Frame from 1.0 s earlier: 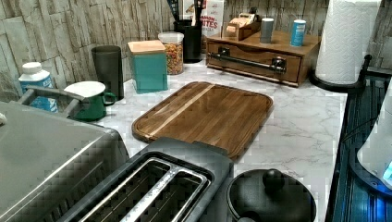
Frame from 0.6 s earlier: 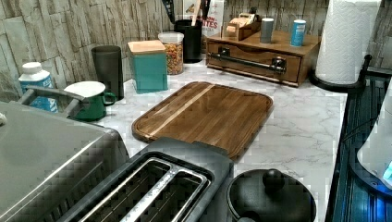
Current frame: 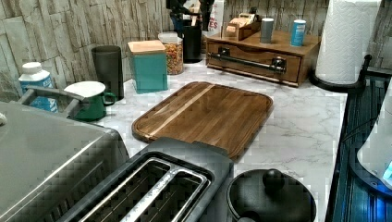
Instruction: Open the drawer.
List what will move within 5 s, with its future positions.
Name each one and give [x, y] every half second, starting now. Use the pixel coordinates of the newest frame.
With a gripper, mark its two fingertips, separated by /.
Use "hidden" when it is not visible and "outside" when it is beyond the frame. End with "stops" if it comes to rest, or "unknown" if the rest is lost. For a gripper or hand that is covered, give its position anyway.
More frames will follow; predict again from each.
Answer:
black robot gripper: [180, 37]/[206, 31] [205, 38]/[224, 31] [232, 37]/[250, 29] [236, 40]/[253, 33] [230, 47]/[246, 37] [229, 57]/[245, 47] [232, 69]/[247, 60] [233, 74]/[247, 63] [233, 78]/[248, 67] [233, 80]/[248, 68] [226, 84]/[242, 72]

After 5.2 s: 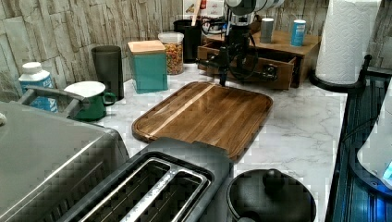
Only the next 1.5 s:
wooden drawer with black handle: [246, 65] [239, 71] stops
black robot gripper: [222, 86]/[239, 74] [207, 97]/[226, 83] [206, 98]/[224, 85] [205, 99]/[223, 86]

